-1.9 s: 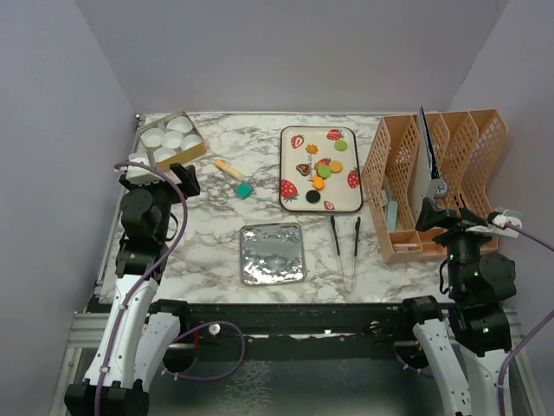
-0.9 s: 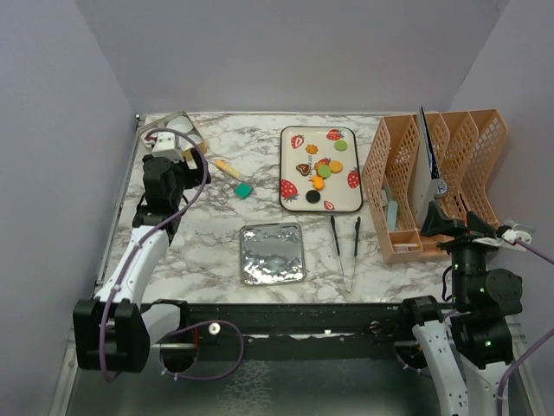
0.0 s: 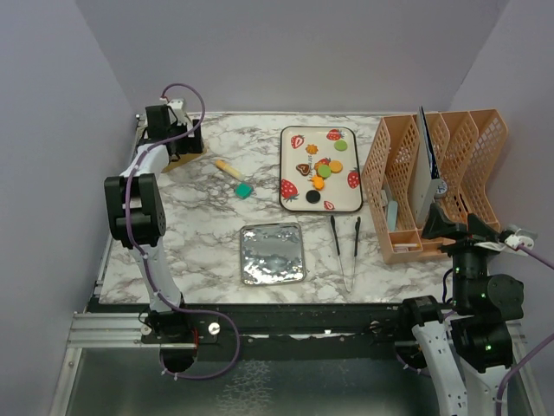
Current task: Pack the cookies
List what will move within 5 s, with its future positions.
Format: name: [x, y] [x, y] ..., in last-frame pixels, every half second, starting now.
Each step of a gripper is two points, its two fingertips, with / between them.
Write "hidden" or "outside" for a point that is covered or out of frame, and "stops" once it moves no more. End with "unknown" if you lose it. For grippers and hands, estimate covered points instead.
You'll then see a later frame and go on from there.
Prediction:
gold cookie tin with white paper cups: [171, 141] [172, 142] [173, 147] [179, 167] [193, 184] [198, 189] stops
robot's left gripper: [176, 145]/[201, 145] [176, 149]/[201, 152] [178, 156]/[203, 158] [192, 176]/[217, 177] [211, 198]/[236, 198] [216, 190]/[241, 189] [203, 185]/[232, 189] [191, 181]/[223, 187] [188, 181]/[221, 186] [181, 181]/[214, 182] [182, 181]/[214, 182]
robot's right gripper: [435, 202]/[469, 211] [434, 202]/[468, 210] [433, 201]/[467, 210] [434, 201]/[468, 210] [434, 202]/[468, 210] [419, 197]/[452, 203] [377, 200]/[406, 200] [360, 209]/[384, 208] [368, 194]/[394, 194] [329, 222]/[354, 217] [327, 239]/[344, 237]

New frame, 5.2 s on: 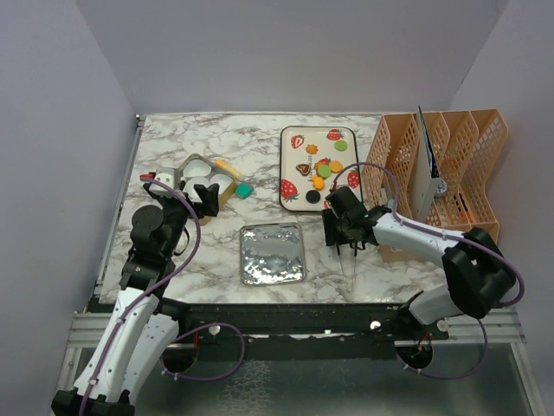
metal tongs with black tips: [346, 251] [346, 251] [334, 232] [310, 209] [294, 190] [288, 183] [285, 182] [283, 181] [283, 180] [282, 181] [280, 184]
robot's left gripper: [185, 181]/[218, 184] [205, 184]/[233, 189] [226, 193]/[249, 194] [254, 200]/[272, 199] [270, 197]/[283, 196] [287, 200]/[297, 198] [290, 195]/[295, 193] [291, 195]/[295, 193] [291, 195]/[296, 195] [292, 195]/[295, 195] [284, 200]/[290, 200]
robot's right gripper: [327, 240]/[341, 238] [334, 237]/[334, 237] [325, 216]/[325, 216] [300, 191]/[300, 191] [287, 175]/[287, 175] [283, 163]/[283, 163] [281, 164]/[281, 164] [280, 165]/[280, 165] [279, 166]/[279, 166] [279, 167]/[279, 165] [291, 171]/[297, 166]

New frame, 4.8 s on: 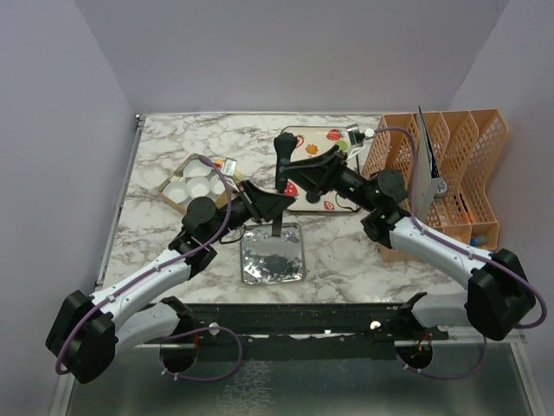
metal tongs with black tips: [281, 182] [278, 187] [280, 197] [279, 203] [274, 201] [274, 200] [277, 200] [291, 200] [298, 203] [299, 205] [299, 208]
robot's left gripper: [289, 197]/[293, 197] [281, 202]/[289, 202] [281, 210]/[290, 212] [279, 213]/[288, 216] [274, 211]/[284, 214] [267, 209]/[278, 212] [271, 209]/[283, 212] [282, 211]/[294, 216] [288, 212]/[301, 218] stops
robot's right gripper: [284, 170]/[287, 165] [287, 175]/[297, 170] [279, 183]/[291, 183] [283, 187]/[295, 192] [287, 185]/[300, 191] [332, 176]/[356, 175] [382, 196]/[412, 196] [399, 204]/[431, 205] stops

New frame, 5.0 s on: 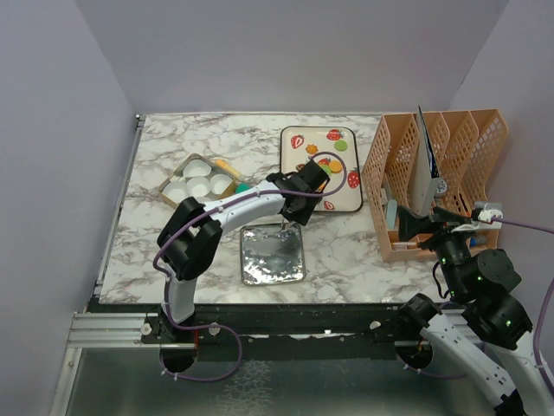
metal tongs with black tips: [299, 208] [299, 209] [287, 196] [232, 180] [195, 177] [191, 181] [193, 183] [194, 184] [194, 184] [195, 182] [203, 175]
robot's left gripper: [288, 215]/[301, 221] [290, 218]/[299, 223] [278, 204]/[288, 208] [222, 188]/[232, 188] [182, 185]/[192, 183] [187, 192]/[197, 190] [190, 193]/[199, 191] [190, 191]/[200, 190] [188, 193]/[199, 191] [187, 192]/[200, 190] [189, 183]/[203, 181]

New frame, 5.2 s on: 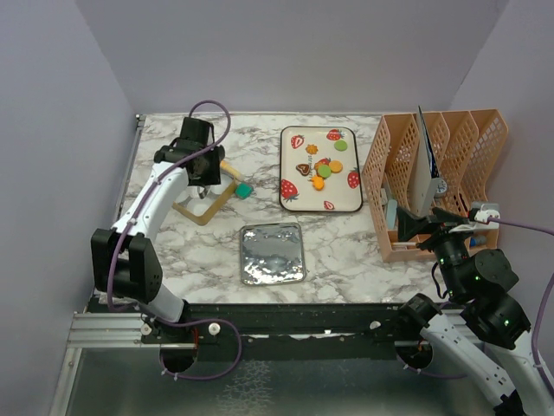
metal tongs with black tips: [206, 172] [261, 192] [302, 197] [304, 196] [304, 197] [293, 193] [262, 192] [222, 189] [210, 193] [212, 197] [213, 198]
robot's left gripper: [203, 183]/[217, 182] [255, 203]/[268, 206] [292, 209]/[305, 213] [296, 206]/[308, 210] [297, 207]/[306, 210] [288, 204]/[297, 207] [255, 203]/[264, 204] [213, 198]/[222, 198] [204, 204]/[214, 204] [207, 207]/[217, 207] [209, 209]/[219, 209]

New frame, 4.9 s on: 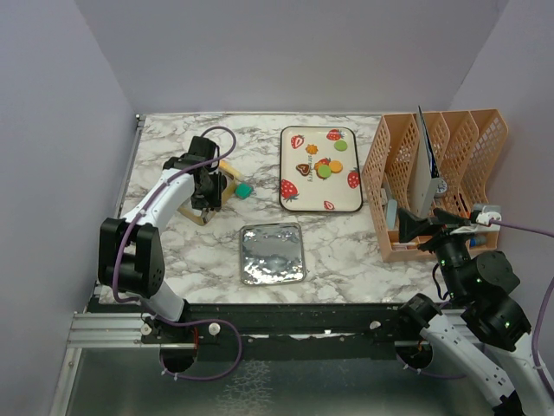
metal tongs with black tips: [213, 198] [214, 196] [219, 189] [257, 185] [293, 179] [308, 180] [316, 183] [316, 187] [314, 188] [306, 184] [269, 189]
robot's left gripper: [208, 210]/[218, 209] [208, 208]/[220, 208] [212, 202]/[223, 201] [254, 197]/[266, 199] [288, 190]/[300, 194] [303, 186]/[314, 191] [303, 191]/[314, 196] [304, 195]/[315, 200] [302, 196]/[311, 200] [294, 193]/[303, 197] [259, 200]/[269, 202]

